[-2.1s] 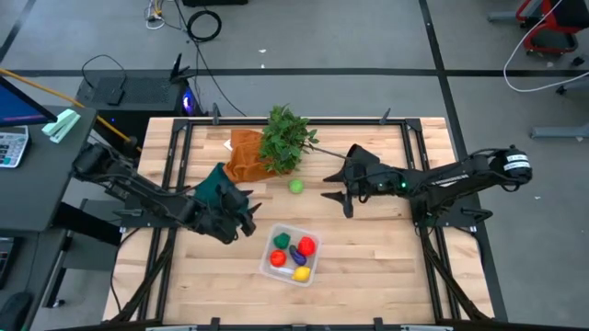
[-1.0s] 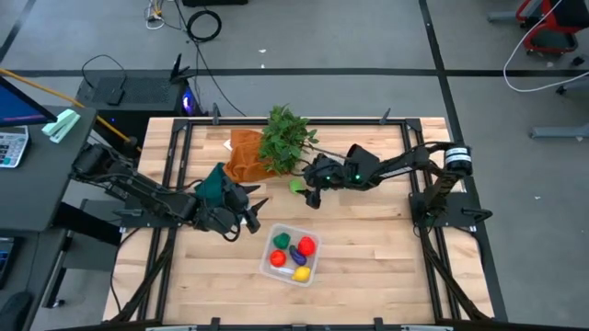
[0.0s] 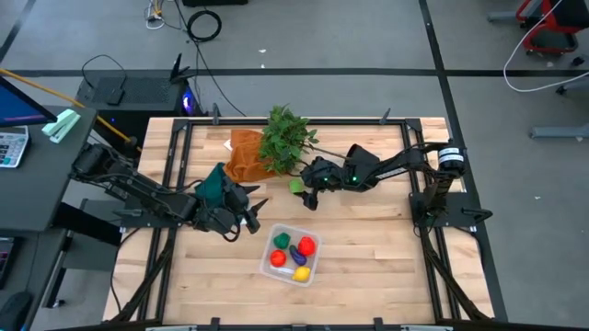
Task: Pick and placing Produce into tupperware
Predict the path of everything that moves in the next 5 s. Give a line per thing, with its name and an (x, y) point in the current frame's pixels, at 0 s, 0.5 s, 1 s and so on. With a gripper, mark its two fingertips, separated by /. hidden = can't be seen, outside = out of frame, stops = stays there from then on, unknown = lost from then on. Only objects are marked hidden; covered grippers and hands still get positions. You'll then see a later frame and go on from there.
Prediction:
light green round fruit: (295, 186) (295, 186) (295, 185) (295, 185) (301, 200) (302, 233) (297, 244) (291, 253) stops
robot's left gripper: (260, 186)/(268, 198) (260, 187)/(268, 198) (260, 187)/(268, 198) (260, 187)/(268, 198) (260, 187)/(268, 198) (260, 187)/(268, 198) (260, 187)/(268, 198) (260, 187)/(268, 198) (268, 208)/(271, 221) (267, 245)/(264, 256) (267, 245)/(264, 255)
robot's right gripper: (294, 193)/(300, 175) (293, 194)/(298, 177) (293, 193)/(298, 179) (293, 191)/(296, 182) (300, 203)/(302, 192) (302, 244)/(300, 232) (298, 252)/(295, 240) (291, 260)/(288, 248) (291, 267)/(287, 255) stops

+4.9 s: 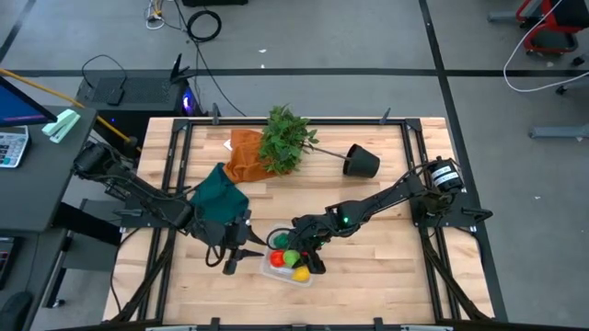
light green round fruit: (291, 257) (292, 257) (294, 257) (290, 263) (287, 269) stops
robot's left gripper: (267, 245)/(264, 255) (267, 245)/(264, 255) (267, 245)/(264, 255) (267, 242)/(265, 252) (268, 239)/(267, 247) (269, 237)/(268, 244) stops
robot's right gripper: (293, 266)/(289, 254) (295, 264)/(292, 252) (296, 265)/(292, 251) (297, 262)/(292, 246) (308, 222)/(308, 221) (343, 198)/(343, 198) (358, 201)/(358, 201) (363, 197)/(363, 197) (364, 196)/(364, 196) (363, 195)/(363, 195) (363, 190)/(363, 190)

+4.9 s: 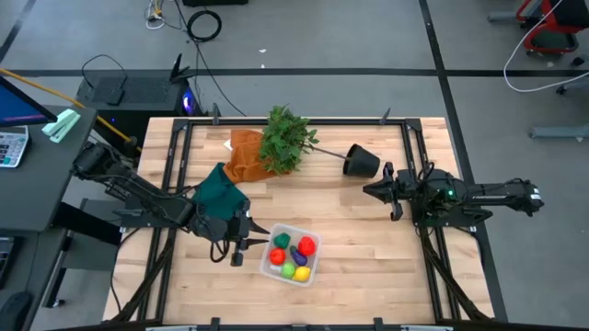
robot's left gripper: (270, 233)/(269, 240) (272, 225)/(272, 232) (261, 222)/(261, 224) (248, 220)/(248, 220) (249, 207)/(249, 208) (241, 197)/(241, 198) (229, 194)/(229, 195) (219, 191)/(219, 193) (222, 193)/(222, 194) (226, 200)/(226, 201) (228, 192)/(228, 193)

